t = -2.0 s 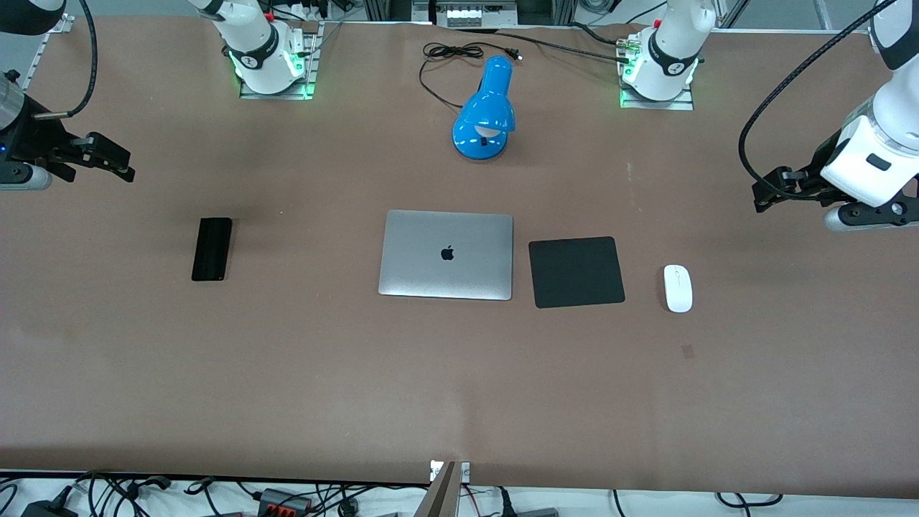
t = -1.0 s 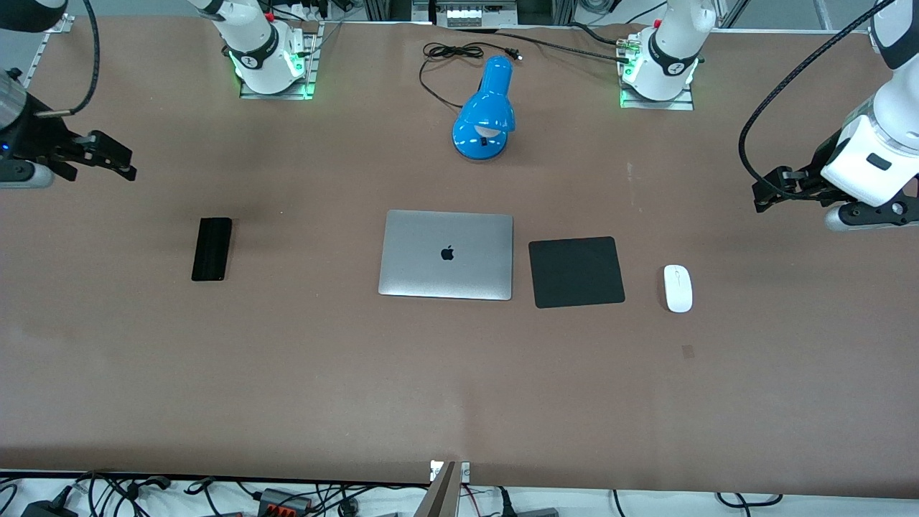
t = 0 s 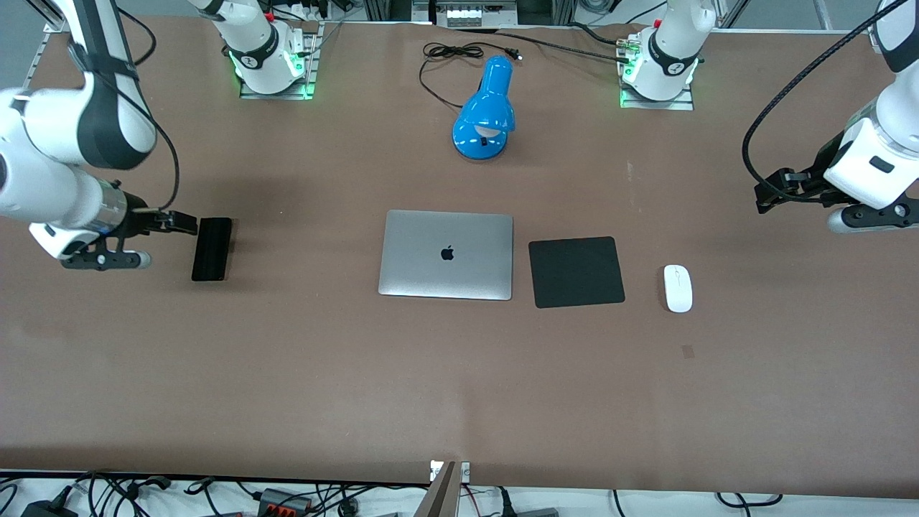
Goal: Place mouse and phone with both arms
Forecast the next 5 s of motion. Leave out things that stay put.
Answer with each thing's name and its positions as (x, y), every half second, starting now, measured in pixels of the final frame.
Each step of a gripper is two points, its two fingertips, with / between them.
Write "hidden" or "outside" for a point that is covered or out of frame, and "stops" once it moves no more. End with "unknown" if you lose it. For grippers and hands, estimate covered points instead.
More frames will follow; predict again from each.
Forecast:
robot's left gripper: (760, 208)/(819, 203) (744, 230)/(799, 225) (709, 276)/(757, 273) (682, 291)/(726, 288) (673, 293)/(715, 292) (669, 294)/(709, 294) (663, 291)/(701, 291) (659, 289)/(697, 290) stops
robot's right gripper: (149, 230)/(193, 230) (171, 240)/(211, 241) (179, 239)/(216, 240) (181, 243)/(218, 242) (190, 249)/(226, 248) (193, 248)/(228, 247) (192, 250)/(228, 249) (193, 251)/(228, 250) (196, 251)/(225, 250) (195, 253)/(224, 250) (180, 252)/(211, 247)

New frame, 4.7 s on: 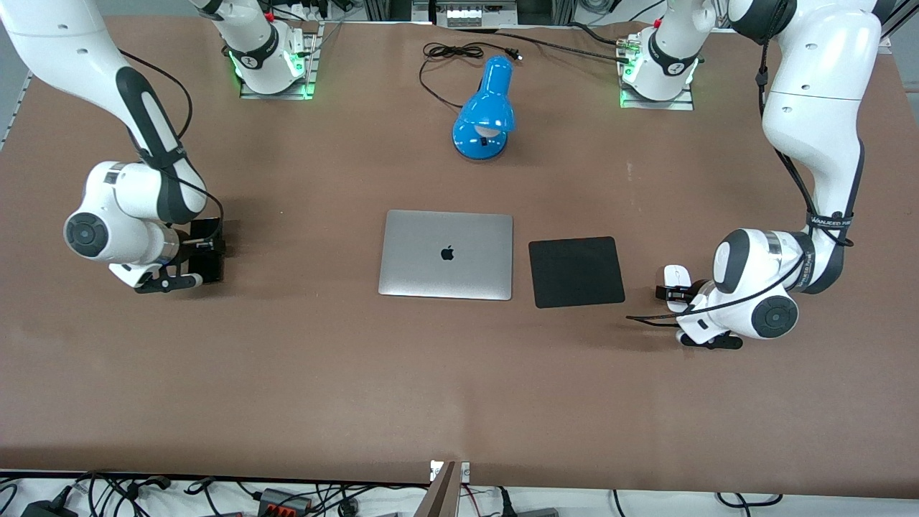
black phone: (205, 250) (244, 255) (284, 259) (321, 261) (341, 262) (350, 261) (355, 259) stops
white computer mouse: (678, 287) (677, 287) (675, 287) (634, 279) (599, 270) (588, 269) stops
robot's left gripper: (660, 290)/(696, 292) (663, 290)/(689, 291) (661, 289)/(685, 291) (618, 282)/(642, 287) (576, 269)/(600, 272) (573, 270)/(597, 273) (571, 271)/(604, 275) (582, 275)/(620, 279) (654, 263)/(699, 261) (714, 210)/(772, 204) (693, 201)/(751, 194)
robot's right gripper: (190, 253)/(220, 250) (200, 254)/(232, 251) (268, 260)/(299, 261) (306, 262)/(336, 265) (324, 261)/(353, 264) (331, 261)/(360, 264) (342, 258)/(371, 258) (336, 260)/(372, 260) (282, 259)/(326, 258) (177, 256)/(229, 257) (76, 252)/(131, 253)

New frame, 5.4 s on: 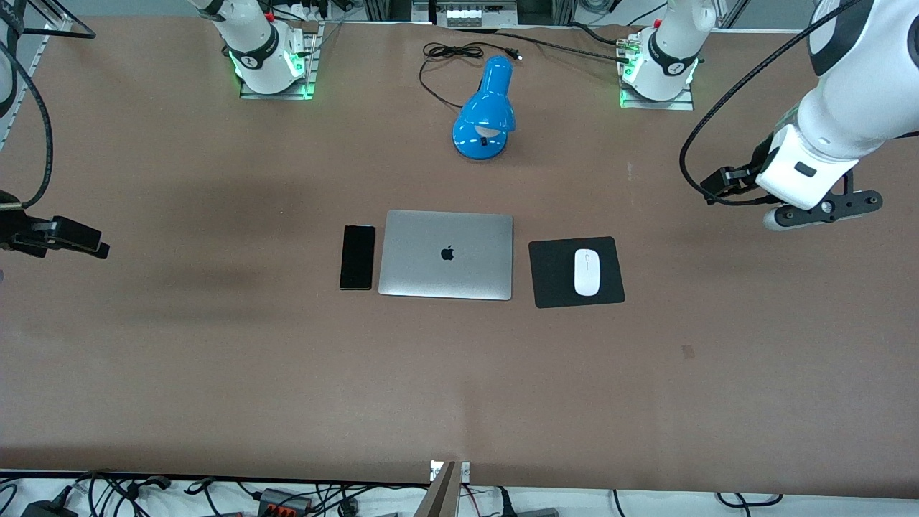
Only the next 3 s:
robot's right gripper: (49, 251)/(105, 252) (58, 236)/(116, 236) (79, 204)/(133, 203) (80, 200)/(134, 199) (81, 199)/(136, 198) (75, 195)/(130, 195) (73, 190)/(128, 189)

